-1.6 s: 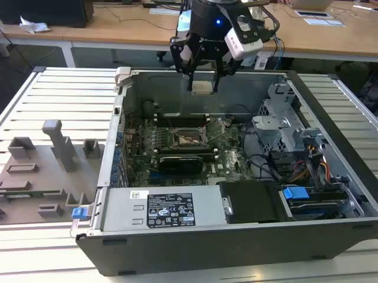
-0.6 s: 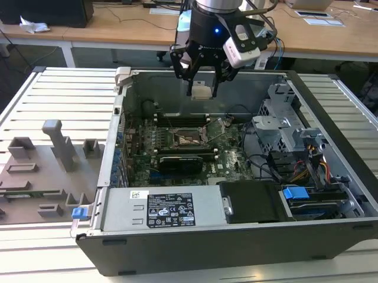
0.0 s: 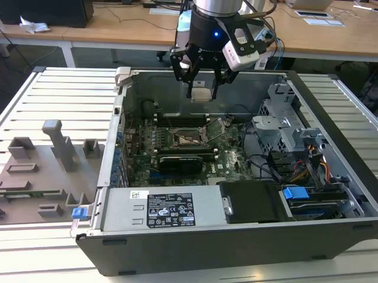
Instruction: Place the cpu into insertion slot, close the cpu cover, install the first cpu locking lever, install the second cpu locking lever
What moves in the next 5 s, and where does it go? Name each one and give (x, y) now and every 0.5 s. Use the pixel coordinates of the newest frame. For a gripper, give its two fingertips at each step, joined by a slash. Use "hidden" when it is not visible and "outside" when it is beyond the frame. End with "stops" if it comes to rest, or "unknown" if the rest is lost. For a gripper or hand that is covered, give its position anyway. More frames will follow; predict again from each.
square silver CPU chip: (201, 95) (201, 97) (201, 98) (201, 100) (200, 101) (200, 103) (200, 104) (200, 106) (199, 107) stops
gripper: (211, 97)/(190, 96) (211, 99)/(190, 98) (211, 100)/(190, 99) (210, 102)/(190, 101) (210, 103)/(190, 102) (210, 105)/(190, 104) (210, 106)/(190, 105) (209, 107)/(190, 107) (209, 108)/(189, 108) stops

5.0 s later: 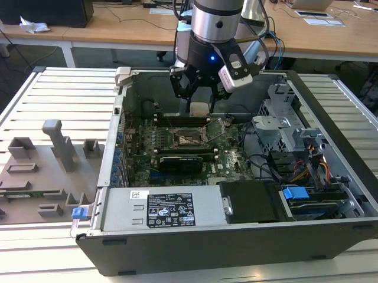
square silver CPU chip: (199, 110) (199, 111) (199, 112) (199, 114) (198, 115) (198, 117) (198, 118) (198, 120) (197, 123) (198, 125) (199, 126)
gripper: (209, 111)/(189, 111) (208, 113)/(189, 112) (208, 114)/(189, 113) (208, 115)/(189, 114) (208, 116)/(189, 116) (208, 119)/(189, 118) (207, 120)/(188, 120) (207, 122)/(188, 122) (206, 125)/(188, 124) (207, 127)/(188, 126) (208, 128)/(190, 128)

